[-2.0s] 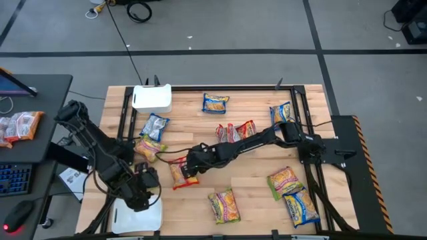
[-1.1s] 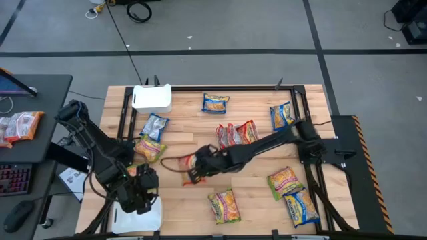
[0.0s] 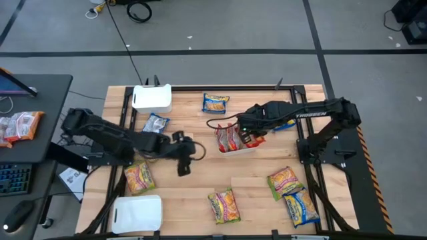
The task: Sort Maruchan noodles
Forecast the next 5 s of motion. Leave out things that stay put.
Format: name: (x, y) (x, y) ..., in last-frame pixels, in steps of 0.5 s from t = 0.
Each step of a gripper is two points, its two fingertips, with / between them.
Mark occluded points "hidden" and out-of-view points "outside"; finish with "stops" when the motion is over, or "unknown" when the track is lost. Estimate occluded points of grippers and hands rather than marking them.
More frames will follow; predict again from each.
red noodle packet: (252, 133) (249, 134) (246, 135) (239, 136) (237, 136) (238, 136) (239, 137) (239, 138) (240, 143) (240, 146) (239, 146)
red noodle packet: (222, 138) (222, 138) (222, 139) (220, 139) (219, 139) (218, 139) (218, 139) (219, 141) (219, 147) (219, 150) (219, 151)
red noodle packet: (234, 137) (232, 137) (231, 137) (228, 137) (228, 137) (228, 137) (229, 137) (229, 139) (230, 145) (230, 148) (229, 148)
red noodle packet: (248, 133) (248, 134) (249, 135) (248, 135) (248, 135) (248, 135) (248, 135) (249, 136) (249, 140) (249, 143) (250, 144)
white plastic bin: (237, 142) (237, 142) (237, 142) (235, 141) (234, 141) (234, 141) (234, 141) (235, 142) (234, 147) (235, 150) (235, 151)
robot's left gripper: (193, 150)/(195, 158) (204, 152)/(205, 159) (210, 148)/(211, 155) (213, 142)/(214, 149) (212, 143)/(214, 150) (213, 145)/(214, 151) (211, 142)/(214, 148) (206, 141)/(208, 148) (206, 141)/(208, 148) (204, 148)/(206, 155) (204, 151)/(206, 158)
robot's right gripper: (255, 132)/(255, 131) (249, 133)/(250, 133) (247, 131)/(248, 131) (233, 140)/(233, 140) (234, 141)/(240, 138) (235, 129)/(242, 127) (234, 123)/(241, 121) (233, 132)/(237, 130) (234, 139)/(238, 137) (236, 140)/(240, 139) (238, 144)/(242, 143)

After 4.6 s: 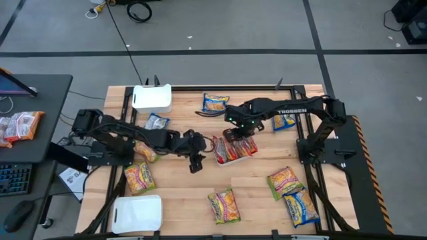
red noodle packet: (240, 146) (239, 146) (238, 147) (225, 150) (213, 153) (217, 153) (220, 152) stops
red noodle packet: (220, 150) (219, 151) (219, 152) (206, 154) (194, 155) (197, 155) (201, 155) stops
red noodle packet: (230, 148) (229, 148) (229, 149) (216, 151) (204, 153) (208, 153) (211, 153) stops
red noodle packet: (250, 143) (250, 144) (250, 144) (237, 148) (224, 153) (228, 152) (231, 151) stops
white plastic bin: (235, 151) (235, 151) (235, 151) (222, 154) (210, 157) (213, 156) (216, 156) stops
pink and green noodle packet: (150, 148) (150, 148) (150, 148) (150, 148) (150, 148) (150, 148) (150, 148) (150, 148) (151, 151) (165, 165) (162, 166)
robot's left gripper: (204, 149)/(206, 157) (203, 151)/(205, 159) (188, 151)/(190, 159) (181, 155)/(183, 163) (167, 155)/(170, 163) (169, 155)/(172, 161) (192, 154)/(194, 159) (159, 140)/(163, 145) (152, 144)/(158, 150) (173, 154)/(177, 160) (179, 158)/(174, 167)
robot's right gripper: (237, 141)/(241, 139) (236, 143)/(242, 141) (233, 136)/(245, 132) (254, 141)/(265, 136) (230, 148)/(240, 147) (229, 149)/(238, 147) (231, 151)/(238, 150) (232, 155)/(239, 152) (234, 164)/(241, 160) stops

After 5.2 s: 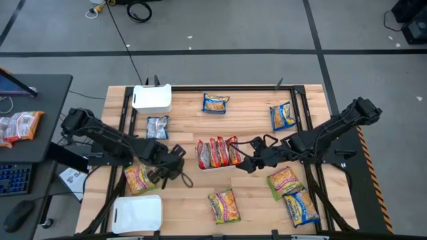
pink and green noodle packet: (159, 166) (158, 166) (158, 167) (158, 167) (157, 167) (156, 160) (153, 134) (152, 105) (157, 97) (163, 98) (167, 99)
robot's left gripper: (178, 164)/(171, 171) (177, 160)/(172, 166) (167, 161)/(162, 166) (169, 162)/(163, 167) (166, 166)/(162, 168) (158, 163)/(158, 163) (160, 129)/(160, 129) (151, 95)/(151, 95) (146, 83)/(146, 83) (160, 89)/(160, 89) (169, 101)/(169, 101)
robot's right gripper: (236, 166)/(243, 163) (236, 167)/(243, 164) (236, 168)/(243, 164) (236, 166)/(242, 162) (237, 168)/(243, 164) (237, 168)/(244, 164) (239, 168)/(246, 164) (238, 164)/(245, 159) (236, 163)/(243, 158) (233, 155)/(240, 151) (234, 142)/(240, 137)

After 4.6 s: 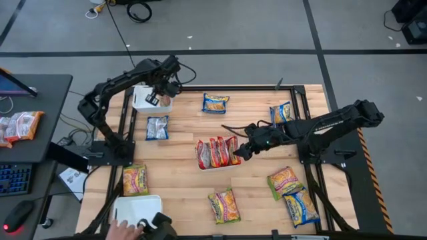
pink and green noodle packet: (135, 181) (135, 181) (135, 181) (135, 181) (135, 181) (135, 181) (135, 181) (135, 179) (146, 173) (152, 137) (154, 101)
robot's left gripper: (164, 92)/(164, 92) (169, 101)/(169, 101) (171, 97)/(170, 100) (173, 105)/(172, 112) (158, 156)/(165, 159) (147, 176)/(159, 176) (142, 184)/(153, 184) (135, 183)/(146, 183) (145, 174)/(147, 175) (162, 135)/(163, 135) (150, 90)/(151, 90)
robot's right gripper: (233, 153)/(240, 149) (235, 139)/(240, 134) (236, 135)/(242, 131) (242, 130)/(247, 124) (247, 131)/(252, 124) (247, 133)/(251, 125) (250, 134)/(254, 126) (252, 127)/(257, 120) (253, 119)/(259, 112) (255, 118)/(261, 112) (255, 116)/(260, 110)

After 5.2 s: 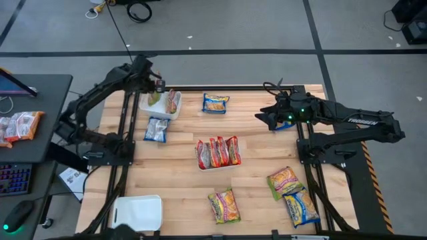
white plastic bin: (160, 103) (163, 103) (165, 102) (165, 102) (165, 103) (165, 103) (165, 103) (165, 103) (166, 103) (170, 104) (171, 104)
white plastic bin: (137, 214) (137, 214) (137, 214) (137, 214) (137, 214) (137, 214) (137, 214) (137, 214) (138, 212) (142, 204) (143, 201)
pink and green noodle packet: (171, 101) (174, 101) (176, 101) (176, 101) (176, 101) (176, 101) (176, 101) (176, 101) (177, 102) (181, 106) (182, 107)
pink and green noodle packet: (155, 91) (155, 93) (155, 94) (156, 95) (163, 99) (163, 99) (164, 100) (164, 101) (165, 100) (168, 97) (172, 99)
robot's left gripper: (154, 90)/(154, 90) (163, 99)/(163, 99) (153, 92)/(153, 92) (148, 92)/(152, 93) (159, 94)/(164, 97) (157, 114)/(165, 117) (156, 93)/(165, 95) (158, 101)/(167, 102) (160, 101)/(165, 102) (168, 97)/(169, 97) (175, 99)/(175, 99)
robot's right gripper: (254, 115)/(260, 110) (255, 122)/(261, 116) (250, 120)/(257, 115) (250, 121)/(257, 116) (252, 126)/(257, 118) (252, 131)/(256, 123) (250, 140)/(253, 133) (252, 149)/(255, 142) (253, 151)/(257, 143) (253, 151)/(257, 145) (247, 147)/(252, 142)

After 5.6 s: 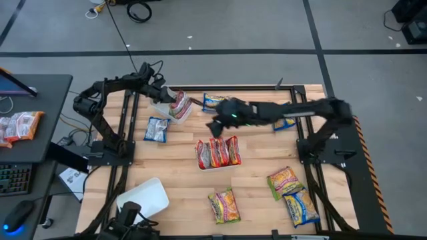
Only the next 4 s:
robot's left gripper: (176, 103)/(176, 103) (175, 97)/(176, 97) (173, 99)/(174, 99) (176, 103)/(177, 103) (175, 97)/(178, 96) (168, 92)/(173, 92) (155, 87)/(161, 89) (159, 98)/(163, 101) (170, 110)/(174, 113)
robot's right gripper: (206, 125)/(213, 119) (189, 117)/(195, 111) (181, 119)/(187, 114) (181, 112)/(187, 107) (181, 112)/(186, 107) (182, 114)/(187, 109) stops

